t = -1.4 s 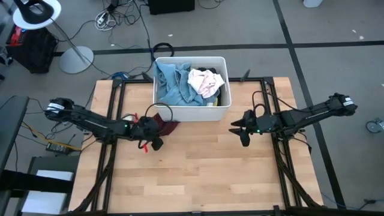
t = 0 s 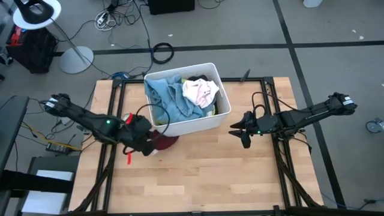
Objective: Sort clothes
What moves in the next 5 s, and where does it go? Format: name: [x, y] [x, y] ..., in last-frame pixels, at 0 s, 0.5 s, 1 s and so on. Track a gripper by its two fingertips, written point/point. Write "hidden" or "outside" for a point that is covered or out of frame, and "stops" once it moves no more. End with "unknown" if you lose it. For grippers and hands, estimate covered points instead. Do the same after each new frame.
maroon cloth: [163, 139] [166, 129] [169, 120] [174, 105] [182, 97] [191, 101] [195, 101] stops
robot's left gripper: [153, 134]/[153, 134] [156, 122]/[156, 122] [158, 106]/[158, 106] [163, 76]/[163, 76] [179, 85]/[179, 85] [201, 100]/[201, 100] [204, 99]/[205, 100] [197, 94]/[199, 97] [186, 102]/[187, 106] [173, 115]/[174, 120] [161, 129]/[162, 134]

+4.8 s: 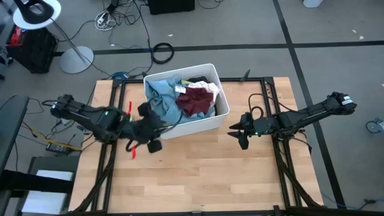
maroon cloth: [194, 101] [194, 101] [194, 101] [199, 97] [205, 92] [212, 88] stops
white plastic bin of clothes: [187, 101] [187, 101] [187, 101] [191, 98] [197, 94] [205, 89] stops
robot's left gripper: [166, 122]/[167, 127] [153, 136]/[155, 140] [152, 129]/[154, 132] [158, 118]/[160, 122] [162, 104]/[164, 107] [170, 92]/[172, 95] [169, 106]/[170, 109] [162, 116]/[163, 120] [159, 125]/[159, 129] [153, 125]/[153, 130] [151, 129]/[150, 133]

